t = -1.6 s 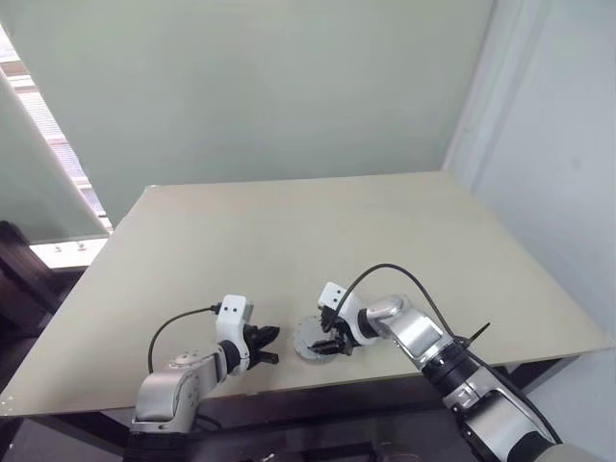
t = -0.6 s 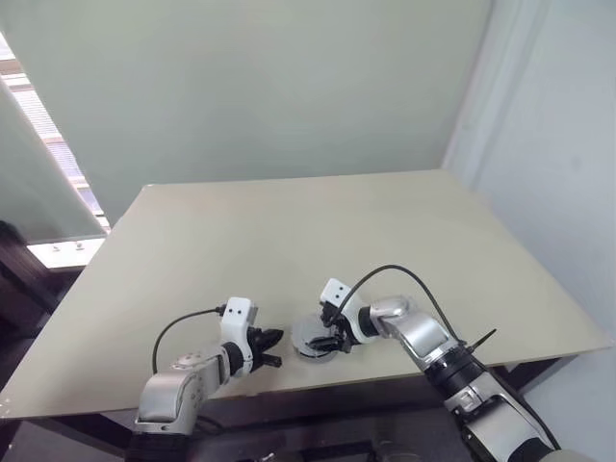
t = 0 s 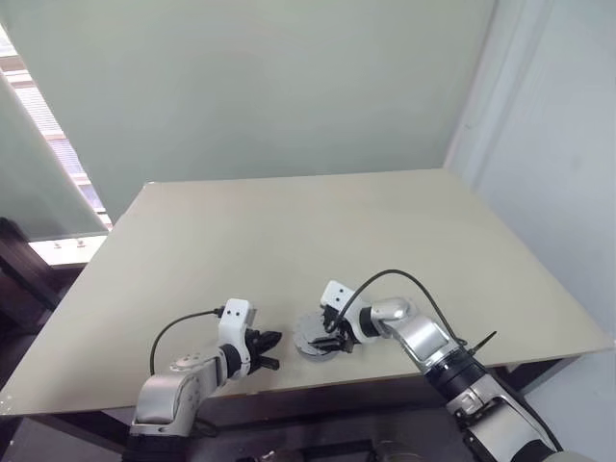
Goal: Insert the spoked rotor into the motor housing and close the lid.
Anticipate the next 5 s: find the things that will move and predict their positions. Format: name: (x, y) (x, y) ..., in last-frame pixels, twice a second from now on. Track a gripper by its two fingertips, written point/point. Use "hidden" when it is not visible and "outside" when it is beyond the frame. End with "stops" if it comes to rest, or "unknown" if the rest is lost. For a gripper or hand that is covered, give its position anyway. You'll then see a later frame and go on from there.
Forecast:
left gripper: (282, 334)/(277, 339) (283, 335)/(278, 339) (284, 335)/(279, 340) (289, 336)/(284, 341) (295, 338)/(290, 343) (299, 341)/(294, 345) (302, 336)/(297, 341) (305, 332)/(300, 337) stops
right gripper: (308, 344)/(322, 317) (309, 344)/(322, 316) (310, 345)/(322, 316) (310, 345)/(322, 316) (311, 345)/(323, 316) (313, 345)/(324, 316) (313, 346)/(324, 317) (314, 348)/(324, 317) (311, 348)/(321, 318) (304, 304)/(325, 285) (324, 310)/(343, 320)

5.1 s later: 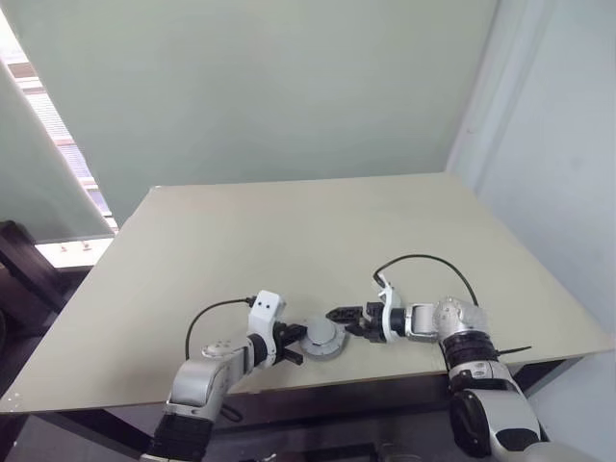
gray round lid: (322, 333) (321, 333) (319, 333) (318, 330) (316, 328) (312, 326) (306, 323) (302, 324) stops
gray round motor housing: (322, 340) (321, 340) (320, 340) (319, 338) (318, 337) (314, 333) (308, 330) (303, 330) stops
left gripper: (308, 328)/(303, 334) (307, 328)/(302, 334) (306, 328)/(301, 334) (304, 328)/(299, 333) (302, 327)/(297, 332) (278, 313)/(275, 319) (272, 305)/(270, 310) (274, 308)/(273, 313) (276, 310)/(274, 315) (283, 309)/(281, 314) (290, 308)/(287, 314)
right gripper: (325, 316)/(344, 327) (322, 320)/(342, 334) (320, 324)/(339, 341) (323, 327)/(336, 340) (324, 324)/(334, 336) (322, 321)/(331, 333) (318, 314)/(324, 323) (323, 303)/(328, 310) (327, 304)/(333, 309) (327, 313)/(332, 317) (327, 322)/(332, 325)

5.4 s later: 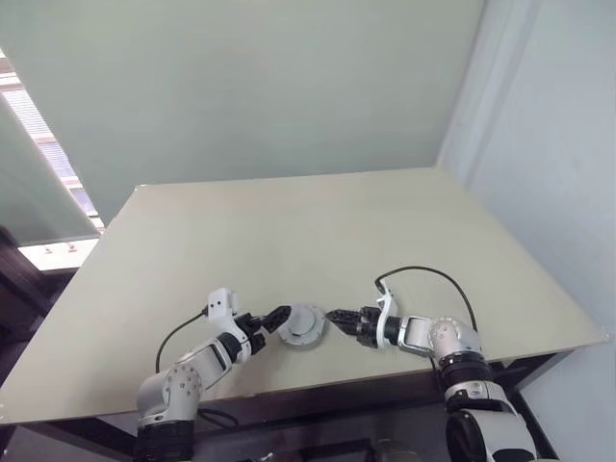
left gripper: (291, 307)/(288, 313) (293, 308)/(289, 315) (296, 305)/(289, 317) (280, 306)/(275, 321) (286, 311)/(281, 326) (285, 315)/(283, 327) (283, 315)/(282, 327) (282, 315)/(281, 327) (279, 315)/(279, 326) (280, 313)/(278, 325) (254, 294)/(250, 302)
right gripper: (325, 315)/(334, 322) (320, 313)/(335, 326) (317, 315)/(332, 330) (316, 316)/(331, 332) (315, 317)/(330, 332) (306, 318)/(322, 334) (302, 313)/(319, 331) (299, 314)/(317, 332) (304, 322)/(315, 333) stops

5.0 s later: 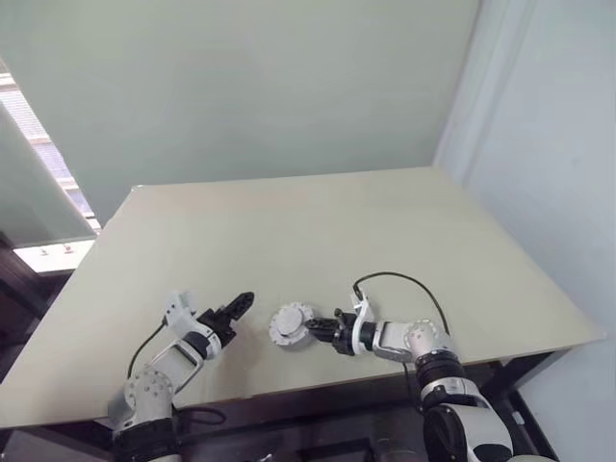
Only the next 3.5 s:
gray round lid: (292, 323) (299, 291) (289, 298) (286, 298) (269, 295) (242, 290) (214, 285) (211, 292)
gray round motor housing: (294, 329) (300, 297) (290, 304) (287, 304) (270, 301) (243, 295) (215, 289) (213, 296)
left gripper: (254, 294)/(250, 302) (254, 292)/(245, 310) (287, 288)/(277, 313) (284, 286)/(276, 305) (266, 283)/(261, 299) (237, 278)/(236, 292) (209, 272)/(210, 286) (205, 280)/(208, 292)
right gripper: (305, 323)/(314, 332) (312, 294)/(318, 305) (301, 299)/(308, 309) (299, 299)/(306, 310) (296, 301)/(307, 304) (291, 304)/(308, 293) (287, 307)/(309, 282) (287, 312)/(310, 282)

